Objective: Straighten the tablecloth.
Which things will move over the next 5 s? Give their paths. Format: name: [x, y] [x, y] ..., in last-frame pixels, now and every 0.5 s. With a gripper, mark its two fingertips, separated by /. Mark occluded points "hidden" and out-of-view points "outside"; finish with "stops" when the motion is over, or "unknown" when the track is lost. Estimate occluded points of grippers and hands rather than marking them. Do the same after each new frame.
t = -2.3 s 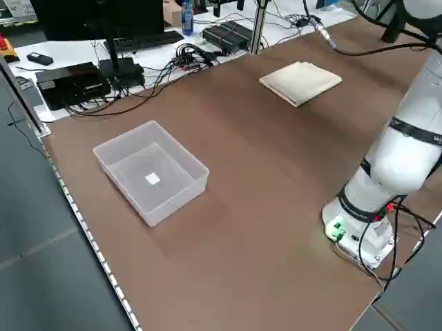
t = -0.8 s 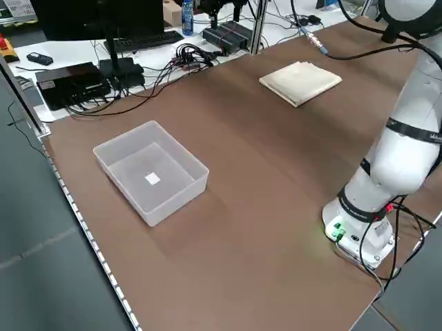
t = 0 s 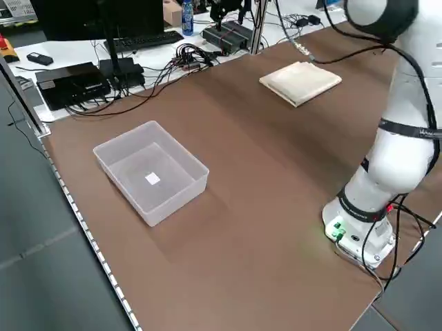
left gripper: [219, 30]/[240, 24] [231, 45]/[250, 38] [243, 60]/[260, 51] [251, 70]/[268, 61] [258, 76]/[274, 67] [264, 82]/[280, 73] [265, 85]/[279, 76] [267, 88]/[279, 79] [268, 86]/[275, 82] [272, 84]/[274, 83] [281, 83]/[283, 82]
right gripper: outside outside [309, 46]/[314, 48] [307, 50]/[311, 53] [302, 58]/[305, 60] [298, 64]/[301, 66] stops

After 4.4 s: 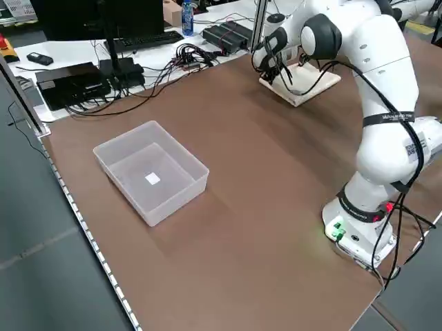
cream tablecloth: [300, 83] [300, 83] [300, 84] [300, 85] [300, 86] [303, 88] [310, 91] [317, 94] [321, 95] stops
left gripper: [270, 84]/[272, 83] [280, 83]/[282, 82] [291, 85]/[293, 83] [304, 90]/[306, 88] [318, 95]/[320, 94] [329, 100]/[332, 98] [336, 105]/[340, 103] [343, 110]/[349, 108] [326, 94]/[337, 93] [295, 65]/[312, 66] [272, 40]/[291, 39]
right gripper: [299, 66]/[302, 67] [299, 66]/[302, 67] [299, 66]/[302, 68] [299, 67]/[301, 68] [298, 67]/[301, 68] [298, 67]/[300, 68] [298, 67]/[300, 68] [298, 67]/[300, 68] [299, 63]/[301, 64] [301, 56]/[303, 58] [315, 47]/[319, 49]

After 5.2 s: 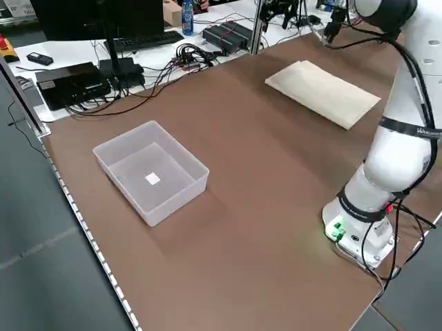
cream tablecloth: [322, 94] [322, 94] [322, 94] [322, 94] [322, 94] [322, 93] [323, 93] [323, 93] [327, 89] [336, 82] [343, 77]
left gripper: [264, 32]/[285, 29] [256, 22]/[276, 16] [250, 15]/[271, 8] [247, 12]/[269, 6] [244, 11]/[267, 4] [242, 10]/[265, 3] [240, 9]/[263, 2] stops
right gripper: [324, 43]/[329, 45] [330, 57]/[335, 59] [334, 67]/[339, 70] [334, 72]/[339, 75] [333, 73]/[337, 75] [331, 74]/[335, 76] [330, 74]/[332, 76] [331, 78]/[333, 79] [335, 76]/[337, 77] [342, 69]/[344, 70] [350, 63]/[352, 64]

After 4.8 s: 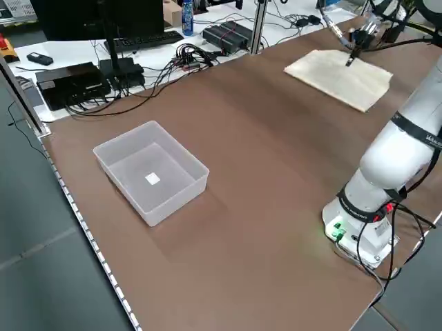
cream tablecloth: [340, 79] [347, 73] [355, 69] [362, 67] [370, 64] stops
right gripper: [347, 66]/[349, 66] [355, 60]/[357, 61] [363, 56]/[365, 56] [371, 53]/[373, 54] [379, 51]/[381, 52] [382, 46]/[386, 49] [381, 41]/[390, 45] [382, 39]/[390, 43] [382, 40]/[389, 44] [380, 45]/[386, 48] [379, 51]/[383, 53]

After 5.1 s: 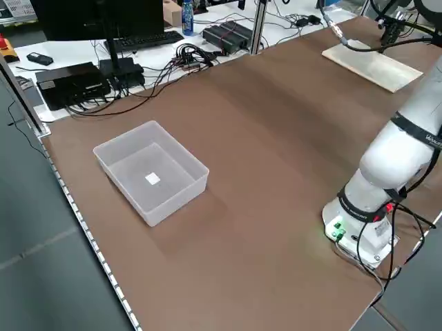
cream tablecloth: [373, 65] [373, 65] [373, 65] [373, 65] [374, 64] [375, 64] [376, 63] [375, 62] [371, 61] [366, 61] [361, 64]
right gripper: [378, 52]/[383, 54] [379, 53]/[382, 54] [379, 54]/[381, 55] [379, 55]/[381, 56] [379, 54]/[381, 54] [379, 50]/[381, 51] [380, 46]/[382, 47] [377, 44]/[379, 45] [368, 45]/[370, 46] [360, 46]/[362, 47] [352, 51]/[354, 52]

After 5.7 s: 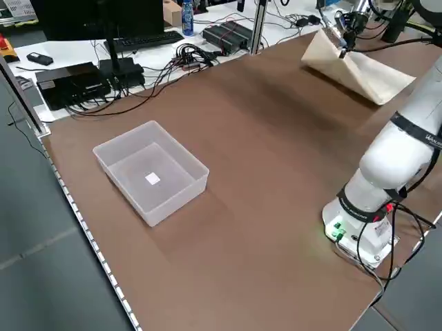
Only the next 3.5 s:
cream tablecloth: [354, 70] [350, 76] [347, 81] [345, 86] stops
right gripper: [340, 58]/[343, 59] [338, 52]/[342, 53] [336, 45]/[341, 48] [334, 40]/[340, 43] outside outside outside outside

